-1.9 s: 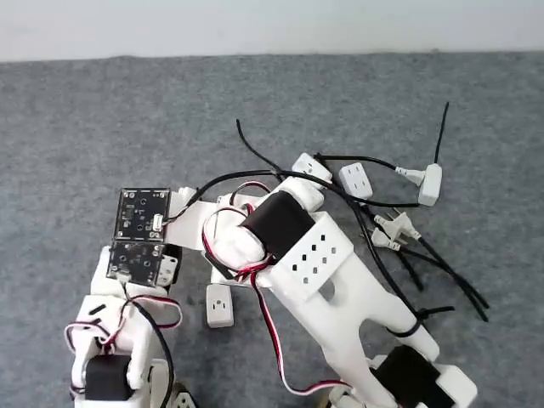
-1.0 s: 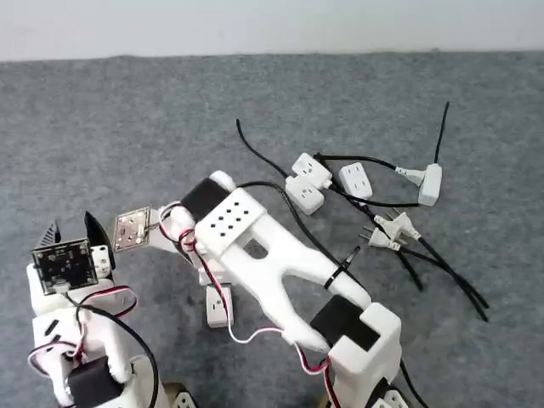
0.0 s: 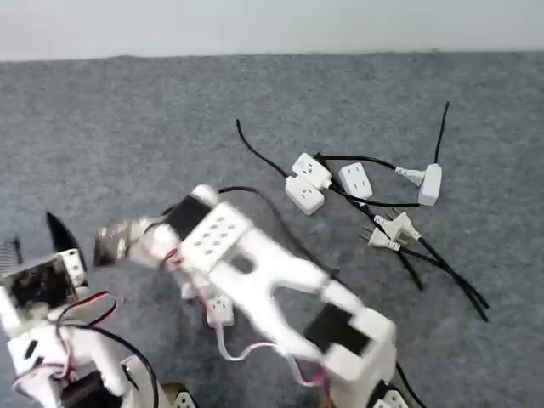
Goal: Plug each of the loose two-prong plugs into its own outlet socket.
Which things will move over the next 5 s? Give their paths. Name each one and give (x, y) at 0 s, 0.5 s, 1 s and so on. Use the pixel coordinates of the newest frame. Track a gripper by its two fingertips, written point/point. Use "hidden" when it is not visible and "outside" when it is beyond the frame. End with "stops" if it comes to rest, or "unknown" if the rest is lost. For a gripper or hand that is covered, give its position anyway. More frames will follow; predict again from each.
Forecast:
white outlet socket with black cord: (219, 305) (219, 305) (219, 305) (219, 306) (218, 310) (218, 310) (218, 310) (218, 309) (216, 310) (231, 292) (229, 291)
left gripper: (16, 237)/(46, 212) (0, 247)/(26, 215) (0, 247)/(25, 214) (0, 247)/(25, 214) (0, 247)/(25, 214) (0, 247)/(24, 214) (0, 247)/(24, 212) (0, 247)/(23, 211) (0, 247)/(23, 211) (2, 244)/(32, 218) (44, 244)/(75, 224)
right gripper: (206, 290)/(203, 276) (209, 297)/(206, 283) (213, 300)/(210, 286) (214, 303)/(211, 289) (216, 307)/(213, 293) (217, 309)/(213, 296) (216, 309)/(213, 296) (216, 309)/(212, 296) (212, 308)/(212, 294) (224, 286)/(225, 268) (240, 248)/(260, 224)

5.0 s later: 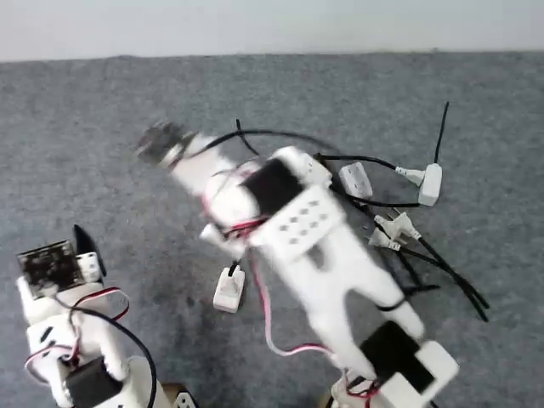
white outlet socket with black cord: (229, 291) (229, 291) (227, 291) (207, 285) (213, 290) (214, 298) (275, 250) (290, 261) (279, 272) (276, 274) (265, 295)
white two-prong plug with black cord: (229, 286) (229, 286) (224, 285) (189, 281) (195, 284) (192, 296) (252, 248) (269, 255) (262, 264) (260, 267) (252, 277)
left gripper: (44, 244)/(75, 224) (64, 235)/(94, 224) stops
right gripper: (240, 248)/(260, 224) (255, 219)/(284, 208) (238, 231)/(265, 223) (201, 260)/(226, 248) (206, 273)/(228, 263) (216, 272)/(224, 268) (263, 229)/(271, 225) (354, 190)/(364, 189) (296, 241)/(307, 238) (285, 260)/(303, 252) (260, 274)/(281, 261)

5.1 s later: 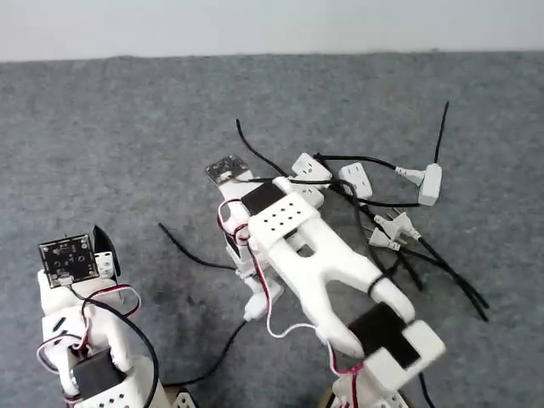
white outlet socket with black cord: (263, 301) (258, 309) (254, 317) (252, 322) (252, 322) (252, 322) (256, 320) (264, 316) (278, 304) (289, 300) (292, 295)
white two-prong plug with black cord: (251, 280) (245, 285) (238, 290) (235, 293) hidden hidden hidden (226, 321) (244, 310) (256, 304) (271, 266)
left gripper: (65, 235)/(95, 225) (66, 235)/(96, 225) (66, 234)/(96, 225) (66, 233)/(96, 224) (65, 233)/(96, 223) (65, 232)/(95, 223) (55, 234)/(85, 223) (41, 238)/(70, 224) (43, 237)/(71, 224) stops
right gripper: (253, 277)/(275, 263) (246, 286)/(269, 271) (240, 294)/(263, 279) (234, 299)/(258, 287) (229, 297)/(255, 294) (225, 304)/(252, 308) (235, 318)/(260, 324) (252, 318)/(274, 325) (269, 304)/(289, 311) (279, 298)/(299, 303) (294, 264)/(313, 262)

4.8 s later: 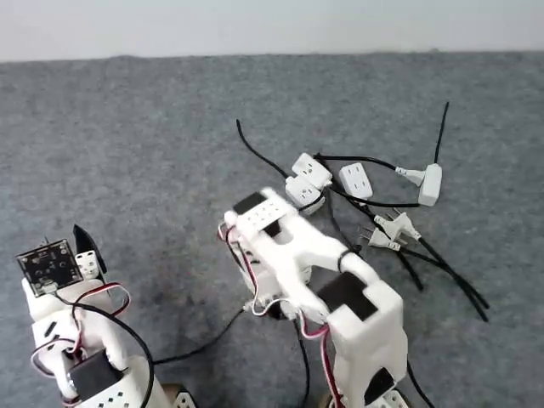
white outlet socket with black cord: (292, 295) hidden hidden hidden hidden hidden hidden hidden (467, 115) stops
white two-prong plug with black cord: (259, 299) (290, 216) (393, 127) (437, 95) (442, 101) (447, 107) hidden hidden (449, 109) stops
left gripper: (46, 237)/(75, 224) (46, 237)/(75, 224) (46, 238)/(75, 224) (48, 237)/(78, 224) (53, 235)/(82, 223) (57, 234)/(87, 223) (64, 231)/(94, 222) (76, 228)/(106, 221) (105, 225)/(135, 222) (140, 213)/(171, 214) (176, 200)/(206, 206)
right gripper: (283, 292)/(303, 298) (311, 221)/(328, 209) (408, 134)/(427, 128) (448, 102)/(470, 100) (450, 107)/(474, 107) (452, 112)/(479, 115) (432, 135)/(462, 137) (396, 176)/(428, 174) (362, 228)/(392, 219) (360, 227)/(390, 219) (359, 225)/(389, 218)

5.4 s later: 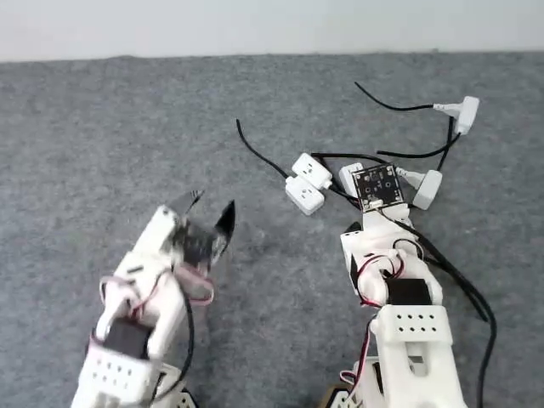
left gripper: (204, 190)/(234, 200) (249, 209)/(270, 231) (272, 217)/(289, 245) (268, 214)/(288, 239) (266, 212)/(287, 237) (266, 212)/(287, 237) (266, 212)/(287, 237) (263, 210)/(286, 235) (226, 191)/(252, 207) (174, 172)/(204, 176) (150, 171)/(181, 172)
right gripper: (358, 224)/(388, 218) (358, 224)/(388, 218) (348, 217)/(378, 208) (335, 201)/(364, 189) (344, 187)/(374, 178) (343, 188)/(371, 177) (342, 187)/(368, 176) (343, 185)/(367, 175) (346, 178)/(368, 168) (330, 184)/(351, 173) (297, 251)/(314, 236)

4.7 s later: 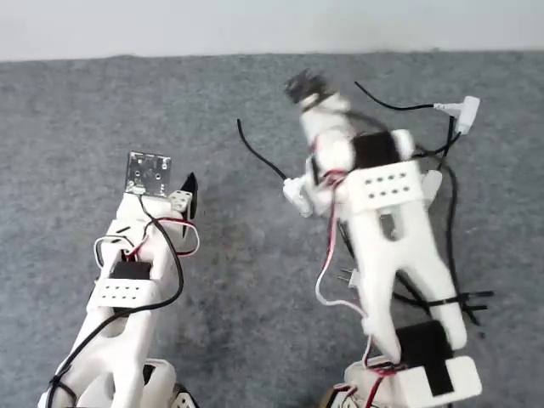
left gripper: (162, 170)/(192, 173) (143, 171)/(174, 171) (142, 171)/(173, 171) (149, 170)/(180, 171) stops
right gripper: (319, 192)/(339, 180) (282, 290)/(298, 273) (282, 309)/(298, 288) (322, 284)/(343, 263) (361, 293)/(385, 275) (352, 296)/(374, 275) (352, 293)/(372, 274) (354, 292)/(372, 275) (354, 292)/(372, 275) (361, 283)/(382, 264) (367, 274)/(387, 256)

